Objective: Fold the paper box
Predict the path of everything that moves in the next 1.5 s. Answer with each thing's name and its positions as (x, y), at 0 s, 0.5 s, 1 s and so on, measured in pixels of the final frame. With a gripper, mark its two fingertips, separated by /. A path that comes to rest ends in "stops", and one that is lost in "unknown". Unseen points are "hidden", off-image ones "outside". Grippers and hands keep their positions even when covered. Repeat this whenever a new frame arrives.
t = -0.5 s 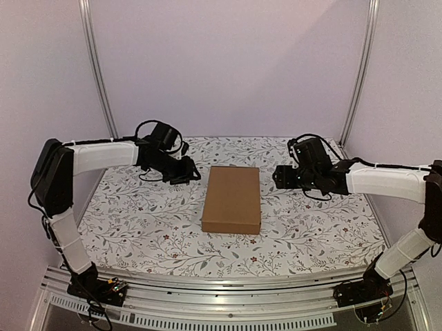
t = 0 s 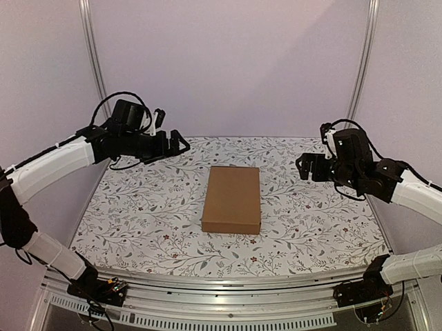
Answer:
robot's left gripper: (167, 155)/(190, 148) (139, 140)/(161, 135) (125, 158)/(148, 162) (124, 156)/(147, 161)
robot's right gripper: (297, 162)/(324, 163) (325, 159)/(354, 163) (337, 164)/(364, 165) (335, 166)/(363, 165)

